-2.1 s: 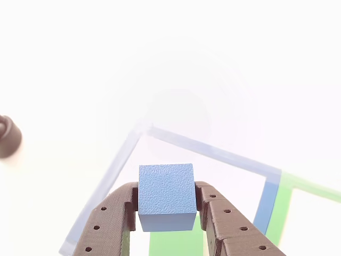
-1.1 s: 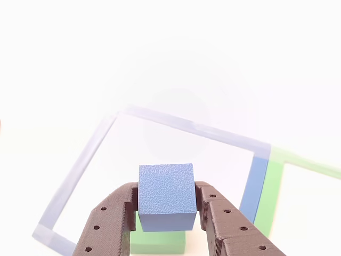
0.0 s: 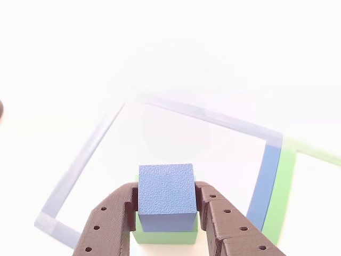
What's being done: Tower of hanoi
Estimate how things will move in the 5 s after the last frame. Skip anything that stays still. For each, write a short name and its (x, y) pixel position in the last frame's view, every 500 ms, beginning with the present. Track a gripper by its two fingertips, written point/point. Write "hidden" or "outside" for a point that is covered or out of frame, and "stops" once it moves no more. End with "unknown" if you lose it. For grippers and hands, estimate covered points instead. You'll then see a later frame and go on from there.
small blue cube: (167, 197) (167, 197) (166, 201) (163, 212) (122, 209) (93, 134) hidden hidden hidden hidden hidden
orange block: hidden hidden hidden hidden hidden (293, 119) (254, 116) (206, 112) (172, 119) (141, 126) (118, 141)
grey two-finger gripper: (135, 185)/(199, 184) (135, 185)/(199, 184) (120, 185)/(198, 184) (82, 186)/(197, 184) (89, 185)/(197, 184) (151, 186)/(197, 184) (144, 186)/(197, 184) (116, 185)/(197, 184) (66, 188)/(197, 184) (34, 194)/(197, 184) (12, 199)/(197, 184)

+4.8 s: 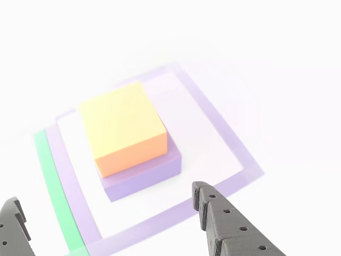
small blue cube: hidden hidden hidden hidden hidden hidden hidden hidden hidden (14, 207) (45, 169)
orange block: (123, 129) (111, 158) (108, 181) (109, 185) (111, 190) (123, 187) (140, 178) (144, 176) stops
grey two-finger gripper: (14, 198)/(197, 184) (10, 199)/(197, 184) (10, 199)/(197, 184) (15, 198)/(197, 184) (20, 197)/(197, 184) (37, 192)/(197, 184) (80, 186)/(198, 184) (90, 185)/(199, 184) stops

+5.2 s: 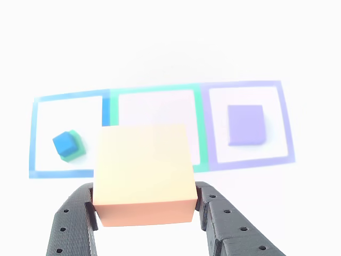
small blue cube: (66, 144) (54, 149) hidden hidden hidden hidden hidden hidden hidden hidden (90, 103)
orange block: (144, 176) (144, 176) (144, 176) (144, 176) (144, 176) (144, 176) (144, 176) (145, 183) (145, 199) (143, 227) (189, 146)
grey two-finger gripper: (90, 185)/(199, 184) (90, 185)/(199, 184) (90, 185)/(199, 184) (90, 185)/(199, 184) (90, 185)/(199, 184) (90, 185)/(199, 184) (90, 185)/(199, 184) (90, 185)/(197, 184) (62, 188)/(197, 184) (62, 188)/(197, 184) (132, 187)/(197, 184)

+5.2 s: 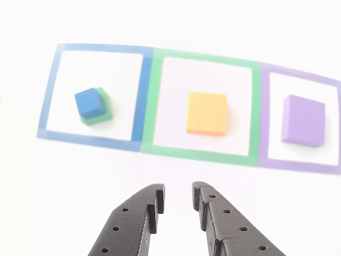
small blue cube: (90, 103) (122, 115) (154, 127) (186, 139) (153, 167) (126, 186) (128, 196) (147, 201) (162, 203) (167, 206) (168, 206)
orange block: (207, 114) (238, 138) (269, 163) (300, 187) (313, 216) (319, 235) (328, 244) (340, 248) (340, 249) (340, 252) (340, 253)
grey two-finger gripper: (160, 186)/(197, 184) (134, 186)/(197, 184) (109, 186)/(197, 184) (83, 186)/(197, 184) (33, 194)/(197, 184) (13, 199)/(197, 184) (11, 199)/(197, 184) (16, 197)/(197, 184) (28, 195)/(197, 184) (67, 189)/(197, 184) (117, 185)/(198, 184)

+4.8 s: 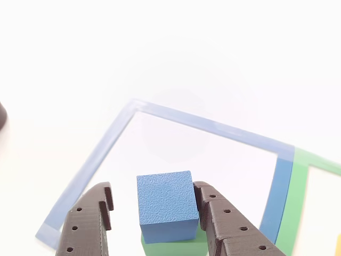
orange block: (340, 253) (340, 253) (340, 254) (295, 231) (232, 170) (187, 159) (137, 174) (83, 208) (30, 241) (6, 255) (3, 255)
grey two-finger gripper: (106, 185)/(198, 184) (134, 185)/(199, 184) stops

